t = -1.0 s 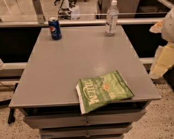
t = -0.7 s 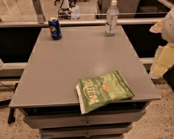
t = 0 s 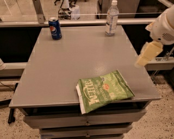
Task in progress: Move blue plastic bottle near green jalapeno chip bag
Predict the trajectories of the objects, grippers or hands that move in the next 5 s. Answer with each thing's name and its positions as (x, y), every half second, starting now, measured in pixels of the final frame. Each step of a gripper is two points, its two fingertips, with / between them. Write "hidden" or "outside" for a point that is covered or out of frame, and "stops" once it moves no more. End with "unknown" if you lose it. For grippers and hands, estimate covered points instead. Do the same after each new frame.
robot gripper with yellow fingers: (136, 65)/(146, 28) (127, 55)/(143, 26) (120, 43)/(141, 22) (114, 35)/(135, 20) (112, 35)/(133, 21) (105, 32)/(125, 20) (102, 29)/(120, 18) (102, 27)/(119, 17) (105, 25)/(114, 19) (108, 24)/(115, 19) (106, 24)/(114, 18)

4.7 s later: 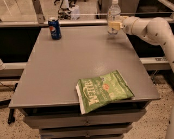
clear plastic bottle with white cap: (114, 17) (110, 17) (109, 18) (108, 21) (107, 30) (106, 41) (104, 52) (104, 55) stops
robot gripper with yellow fingers: (108, 24)/(116, 18) (104, 24)/(112, 19) (103, 25)/(111, 19) (102, 30)/(111, 22) (101, 39)/(110, 31) (101, 50)/(109, 41) (100, 62)/(108, 52) (99, 64)/(107, 55) (99, 65)/(107, 55) (99, 66)/(107, 55) (98, 70)/(108, 49)

